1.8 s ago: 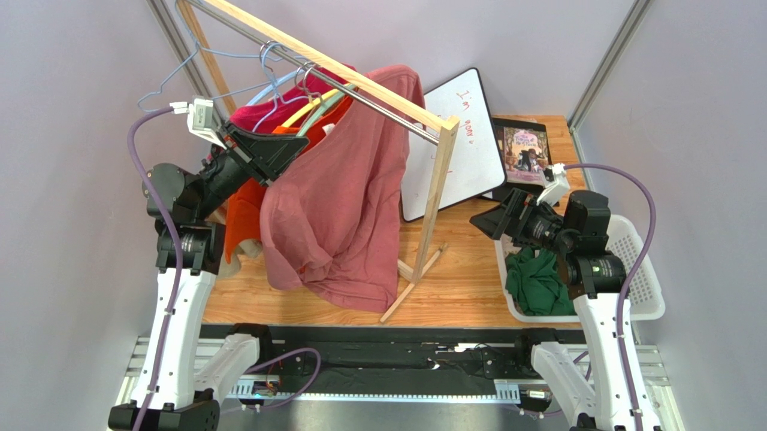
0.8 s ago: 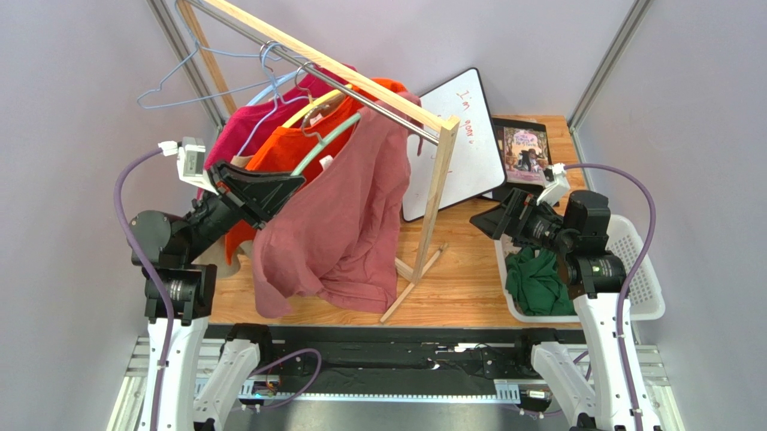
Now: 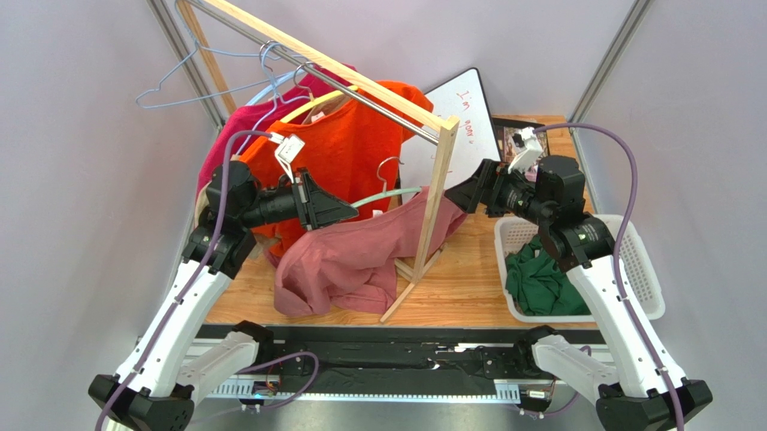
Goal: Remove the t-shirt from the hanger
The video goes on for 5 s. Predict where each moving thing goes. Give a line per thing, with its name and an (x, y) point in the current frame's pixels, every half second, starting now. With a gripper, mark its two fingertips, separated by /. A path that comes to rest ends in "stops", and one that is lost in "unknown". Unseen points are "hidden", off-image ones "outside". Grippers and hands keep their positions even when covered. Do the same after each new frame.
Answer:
pink t-shirt: (358, 257) (363, 260) (360, 260) (363, 259) (367, 257) (380, 249) (382, 248) (383, 247) (384, 247) (385, 248) (396, 254)
mint green hanger: (386, 205) (399, 208) (398, 206) (404, 204) (410, 200) (432, 199) (436, 199) (440, 199) (443, 198) (443, 189) (439, 177)
robot's left gripper: (357, 210)/(357, 210) (375, 211)/(375, 211) (374, 208)/(374, 208) (380, 207)/(380, 208) (386, 201)/(387, 201) (357, 225)/(367, 235) (340, 234)/(353, 248) (343, 239)/(355, 247) (336, 234)/(336, 234) (317, 227)/(317, 227) (314, 232)/(314, 232)
robot's right gripper: (445, 193)/(468, 193) (423, 193)/(441, 186) (398, 189)/(414, 178) (396, 181)/(408, 174) (401, 173)/(401, 173) (433, 170)/(433, 170) (439, 172)/(439, 172) (440, 172)/(440, 172) (446, 171)/(446, 171) (480, 173)/(480, 173) (491, 175)/(491, 175)

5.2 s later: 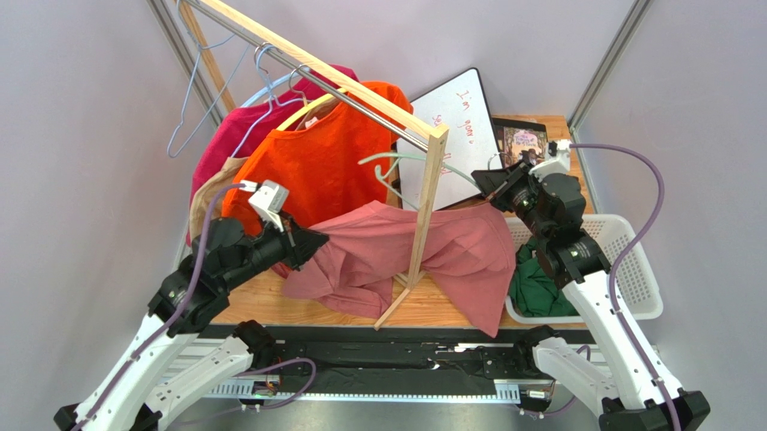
pink t-shirt: (407, 256) (401, 260) (386, 268) (383, 270) (377, 275) stops
mint green hanger: (434, 182) (422, 196) (410, 216) (394, 224) (381, 226) (330, 222) (253, 223) (167, 223) (131, 206) (162, 158) (193, 133)
robot's left gripper: (329, 235)/(329, 235) (334, 234)/(346, 246) (336, 209)/(355, 228) (360, 230)/(370, 240) (354, 232)/(354, 232) (308, 240)/(308, 240) (217, 261)/(217, 261) (124, 292)/(124, 292) (95, 281)/(95, 281) (151, 183)/(151, 183) (183, 144)/(183, 144)
robot's right gripper: (477, 173)/(477, 173) (455, 168)/(455, 168) (423, 179)/(423, 179) (402, 186)/(402, 186) (395, 187)/(400, 184) (411, 182)/(437, 176) (427, 178)/(455, 174) (432, 180)/(459, 176) (436, 181)/(464, 176) (440, 185)/(467, 180) (438, 190)/(465, 185)

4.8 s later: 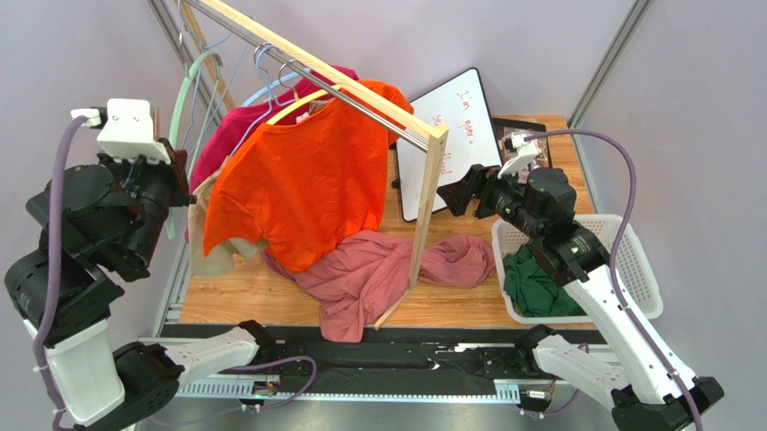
mint green hanger: (188, 132) (201, 134) (212, 94) (224, 66) (223, 66) (226, 68) (226, 72) (217, 74) (215, 65) (212, 73) (211, 72)
robot's left gripper: (183, 149)/(183, 149) (197, 146)/(197, 146) (199, 119)/(199, 119) (197, 96)/(197, 96) (196, 94)/(196, 94) (200, 92)/(200, 92) (203, 92)/(203, 92) (202, 99)/(205, 96) (186, 104)/(202, 94) (258, 143)/(274, 146) (278, 191)/(292, 200)
robot's right gripper: (439, 189)/(465, 184) (439, 191)/(466, 186) (437, 193)/(463, 186) (436, 193)/(461, 187) (436, 193)/(461, 187) (436, 193)/(461, 187) (436, 193)/(461, 188) (436, 195)/(462, 192) (441, 221)/(471, 224) (435, 246)/(464, 252) (416, 259)/(441, 268)

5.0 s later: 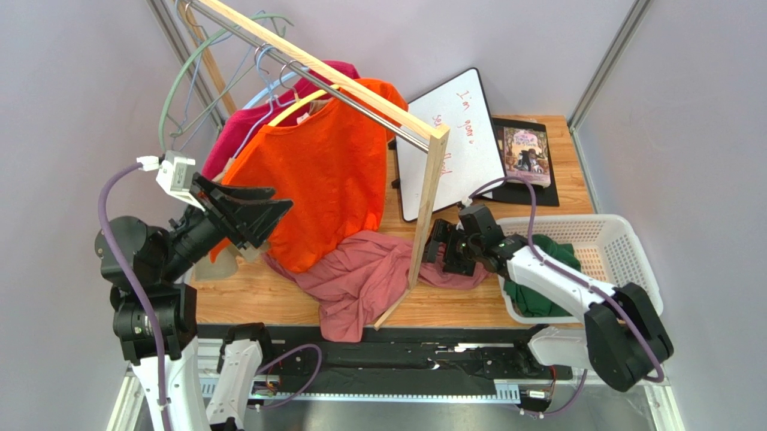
pink t-shirt: (374, 277) (370, 278) (380, 261) (453, 210) (593, 172) (616, 199) (609, 242) (601, 262) (588, 260) (580, 254) (580, 254)
robot's left gripper: (276, 188)/(291, 197) (302, 213)/(311, 223) (311, 223)/(317, 234) (327, 225)/(332, 234) (329, 225)/(335, 233) (329, 225)/(335, 233) (326, 224)/(333, 234) (313, 221)/(321, 232) (296, 214)/(308, 228) (270, 190)/(289, 203) (260, 158)/(285, 168)
robot's right gripper: (417, 259)/(442, 268) (427, 263)/(430, 265) (443, 235)/(443, 235) (511, 168)/(511, 168) (661, 109)/(661, 109) (695, 125)/(695, 125) (641, 208)/(641, 208) (613, 261)/(613, 261) (567, 250)/(570, 255) (578, 206)/(601, 240) (475, 194)/(506, 203)

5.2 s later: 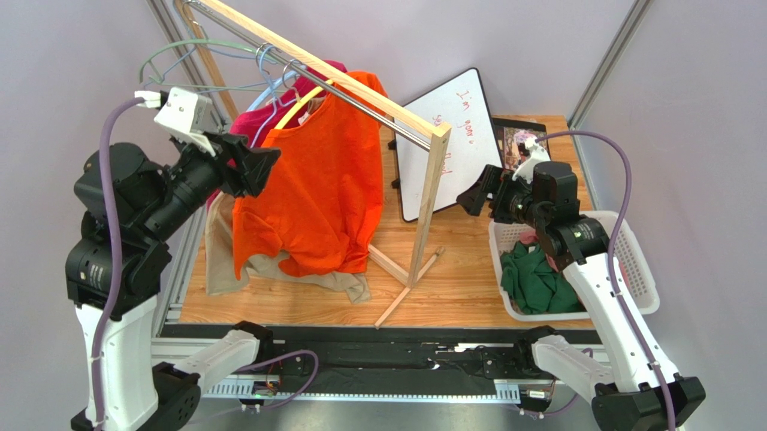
orange t-shirt: (315, 182) (315, 182) (319, 186) (321, 183) (325, 177) (331, 181) (341, 216) (365, 249) (374, 255) (378, 254) (381, 253)
yellow hanger: (309, 105) (309, 105) (315, 105) (316, 102) (316, 97) (320, 111) (339, 165) (387, 206) (405, 211) (412, 212) (417, 212)
robot's left gripper: (253, 137)/(280, 148) (287, 111)/(305, 117) (303, 118)/(304, 118) (296, 116)/(297, 116) (298, 114)/(298, 114) (291, 132)/(291, 132) (319, 178)/(320, 178) (370, 214)/(370, 214) (390, 215)/(391, 215) (399, 214)/(399, 214) (407, 211)/(407, 211)
robot's right gripper: (459, 198)/(489, 203) (457, 199)/(486, 201) (456, 201)/(486, 202) (457, 201)/(486, 202) (459, 201)/(489, 202) (459, 202)/(490, 203) (459, 202)/(489, 204) (456, 199)/(480, 197) (417, 202)/(436, 194) (399, 194)/(413, 187) (398, 193)/(407, 189)

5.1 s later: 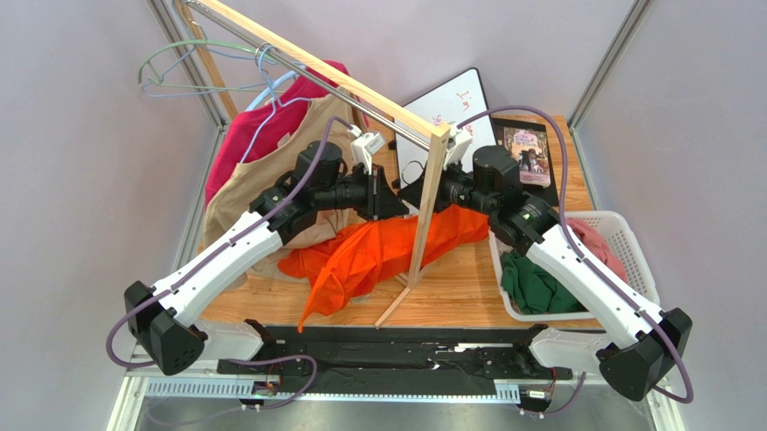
orange t-shirt: (381, 253) (385, 249) (391, 246) (396, 245) (397, 245) (400, 244) (393, 241) (388, 241) (392, 249) (386, 252) (383, 254)
yellow hanger: (418, 212) (427, 210) (433, 208) (434, 208) (437, 208) (442, 207) (449, 204) (452, 204) (435, 208) (422, 212) (417, 215)
robot's left gripper: (408, 210)/(408, 210) (385, 206)/(393, 211) (350, 253)/(358, 260) (325, 248)/(337, 255) (327, 249)/(336, 254) (323, 257)/(323, 257) (280, 246)/(280, 246) (270, 249)/(270, 249) (310, 232)/(320, 240) (372, 203)/(391, 216) (389, 205)/(402, 214)
robot's right gripper: (400, 192)/(406, 190) (417, 188)/(417, 188) (424, 184)/(424, 184) (425, 184)/(425, 184) (427, 186)/(427, 186) (434, 181)/(434, 181) (460, 183)/(460, 183) (476, 187)/(476, 187) (433, 186)/(433, 186) (411, 192)/(411, 192) (404, 198)/(404, 198)

